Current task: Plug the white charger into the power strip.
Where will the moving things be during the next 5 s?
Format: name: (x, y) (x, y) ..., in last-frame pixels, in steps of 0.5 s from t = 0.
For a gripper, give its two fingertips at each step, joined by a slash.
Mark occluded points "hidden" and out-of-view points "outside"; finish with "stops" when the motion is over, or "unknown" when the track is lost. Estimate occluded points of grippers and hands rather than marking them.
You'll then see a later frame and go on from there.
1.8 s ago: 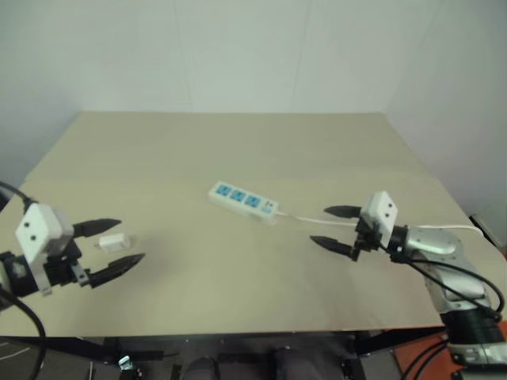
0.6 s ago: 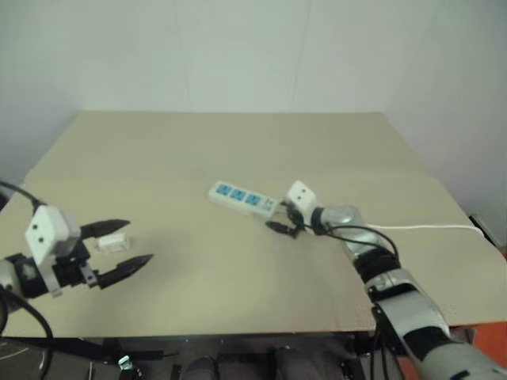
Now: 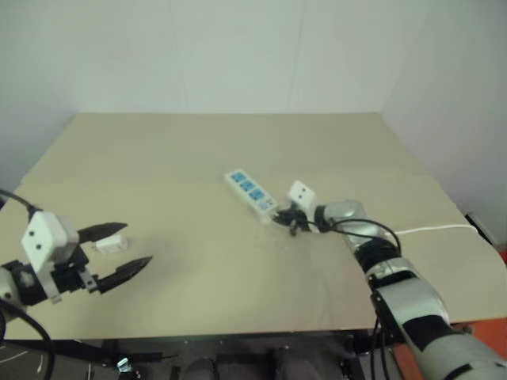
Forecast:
white power strip with blue sockets: (251, 194) (253, 216) (252, 220) (252, 223) (248, 223) (243, 223) (237, 225) (229, 242) (221, 254) (217, 256) (216, 256)
white charger: (113, 243) (113, 243) (113, 243) (113, 243) (112, 244) (109, 246) (105, 249) (100, 250) (96, 252) stops
left gripper: (128, 224)/(153, 256) (129, 222)/(154, 255) (130, 221)/(154, 254) (131, 220)/(154, 253) (130, 222)/(154, 255) (131, 222)/(154, 256) (132, 222)/(154, 257) (119, 216)/(138, 254) (87, 209)/(88, 248) (92, 215)/(78, 248) (98, 225)/(84, 253)
right gripper: (276, 211)/(271, 218) (282, 234)/(278, 240) (281, 231)/(270, 243) (279, 228)/(262, 247) (272, 222)/(254, 242) (266, 221)/(248, 241) (261, 222)/(244, 243) (255, 232)/(244, 258) (247, 238)/(241, 267) (242, 240)/(237, 269) (242, 240)/(237, 269)

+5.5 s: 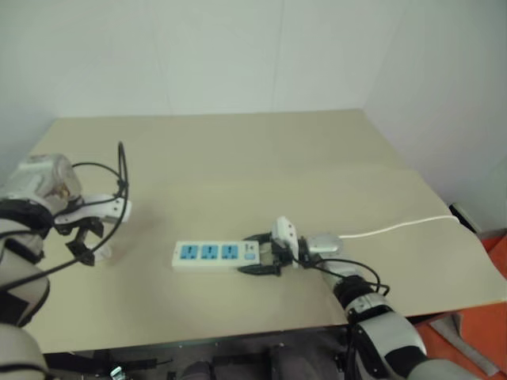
white charger: (95, 253) (95, 252) (95, 252) (157, 209) (215, 203) (227, 232) (230, 248) (231, 250) (230, 251) (229, 254) (229, 256)
left gripper: (103, 235)/(91, 260) (102, 241)/(93, 261) (100, 245)/(94, 258) (162, 202)/(162, 215) (222, 192)/(226, 205) (235, 218)/(240, 232) (238, 235)/(242, 249) (239, 237)/(243, 252) (238, 238)/(242, 252) (237, 241)/(241, 256) (234, 244)/(237, 262)

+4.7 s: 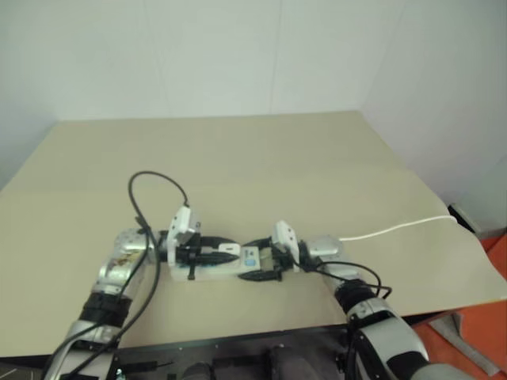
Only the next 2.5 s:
left gripper: (236, 243)/(240, 257) (231, 245)/(234, 265) (225, 246)/(226, 273) (212, 235)/(211, 269) (186, 238)/(187, 273) (160, 240)/(164, 278)
right gripper: (242, 245)/(237, 275) (241, 246)/(237, 277) (241, 247)/(236, 278) (239, 248)/(236, 282) (265, 243)/(264, 276) (291, 238)/(292, 270)

